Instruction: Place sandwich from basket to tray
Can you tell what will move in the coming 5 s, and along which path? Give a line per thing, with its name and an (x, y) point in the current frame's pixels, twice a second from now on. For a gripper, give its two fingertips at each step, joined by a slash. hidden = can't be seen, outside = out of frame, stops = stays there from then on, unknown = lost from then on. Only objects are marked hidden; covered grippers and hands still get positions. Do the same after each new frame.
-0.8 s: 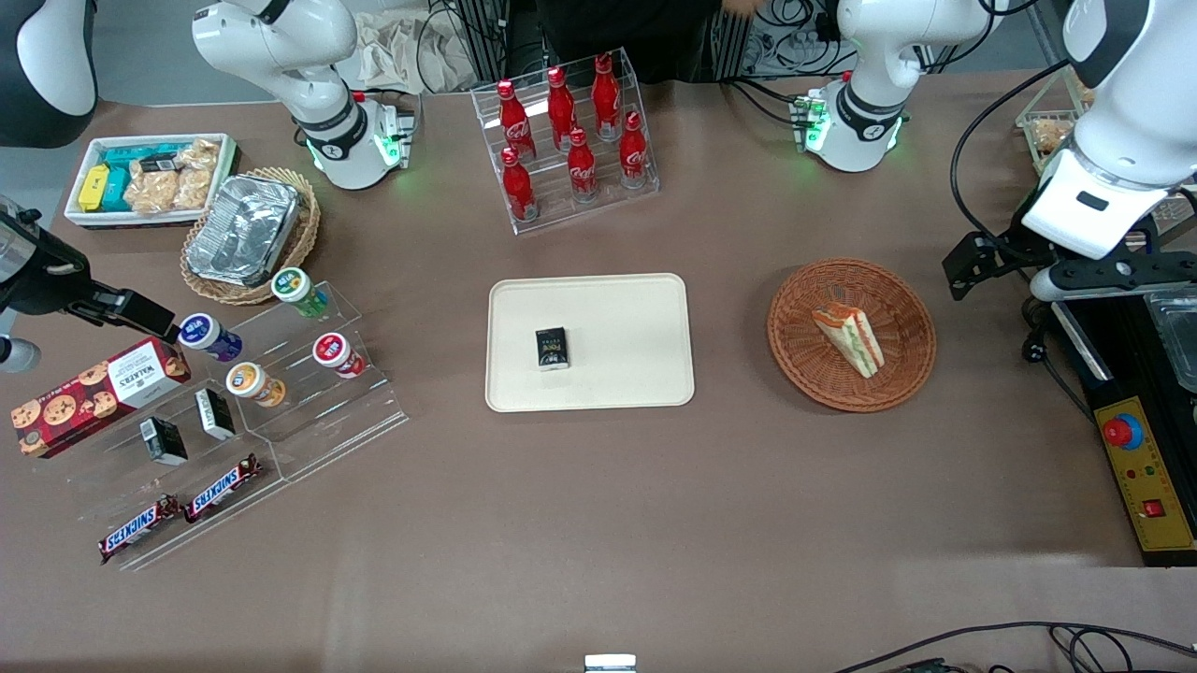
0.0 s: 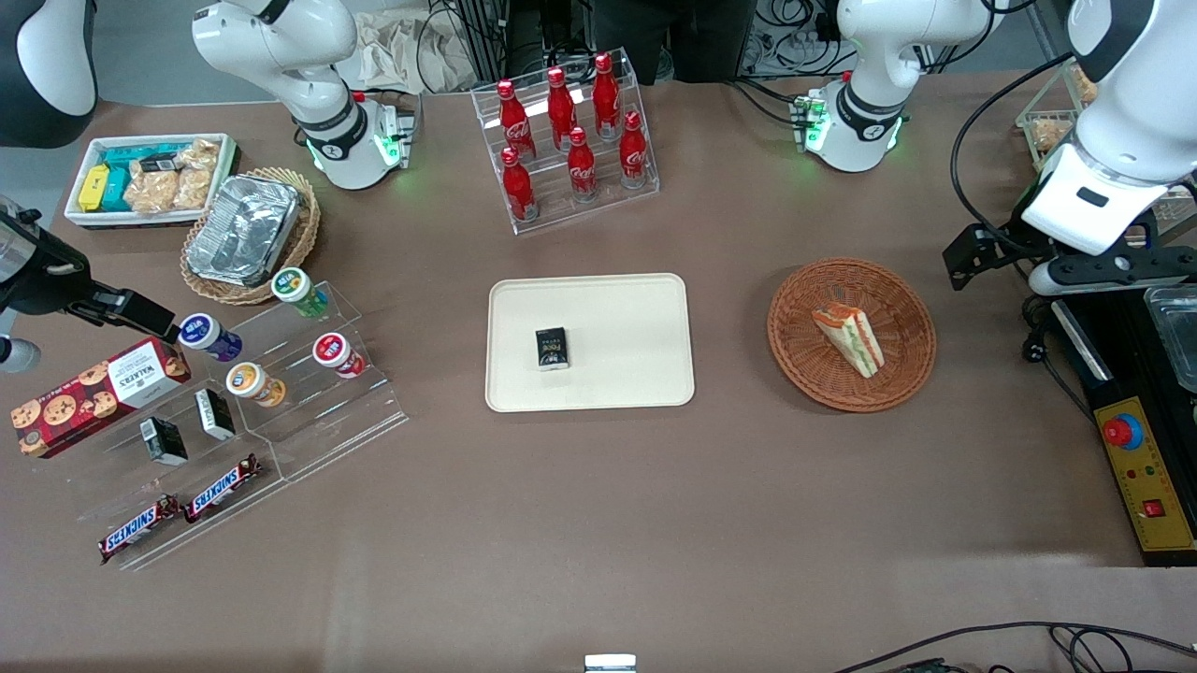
wrapped triangular sandwich: (851, 338) (851, 338) (851, 338) (851, 338) (851, 338) (851, 338) (851, 338) (869, 326) (867, 309) (788, 308) (702, 319)
gripper: (956, 285)/(1032, 278) (938, 257)/(1006, 240) (885, 260)/(938, 230) (861, 302)/(904, 271) (844, 330)/(884, 300) (833, 339)/(872, 311) (843, 341)/(865, 325) (866, 335)/(878, 327) (883, 288)/(892, 283) (770, 279)/(780, 277) (685, 298)/(695, 297)

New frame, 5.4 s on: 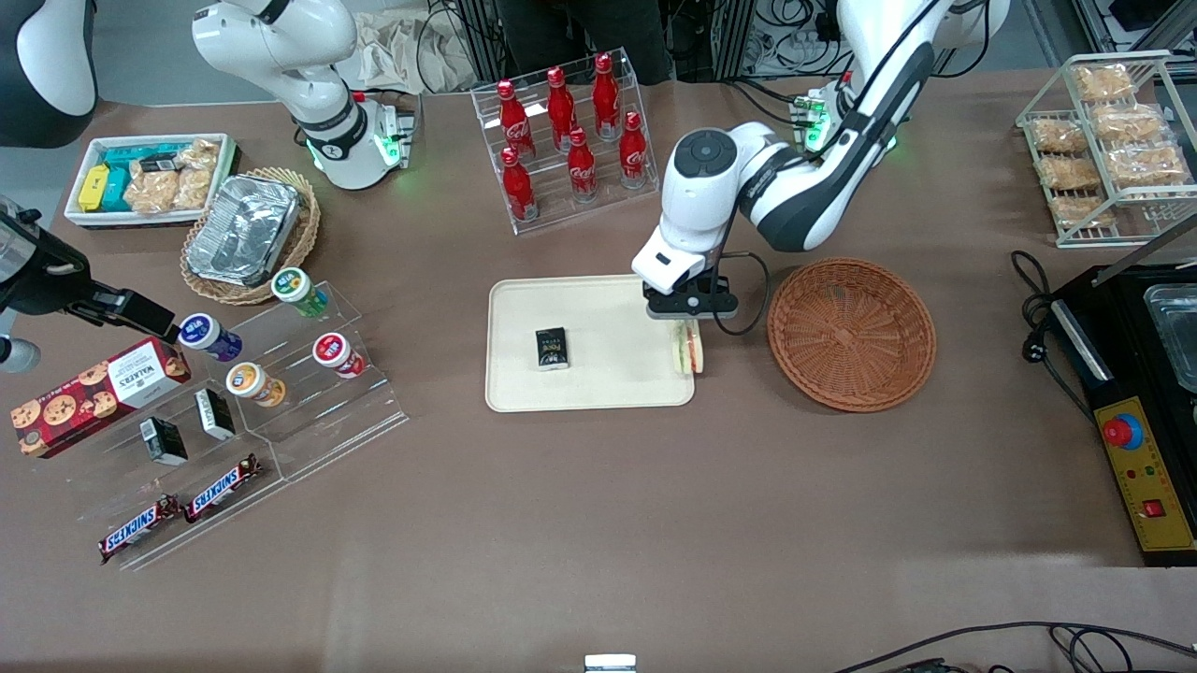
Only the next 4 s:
wrapped triangular sandwich: (688, 338) (671, 341) (658, 342) stops
gripper: (675, 320)/(684, 320) (654, 322)/(663, 322) (650, 327)/(658, 327) (652, 328)/(660, 329) (641, 330)/(679, 330) (643, 329)/(697, 326) (743, 300)/(806, 289) (839, 288)/(907, 279) (902, 277)/(973, 272)

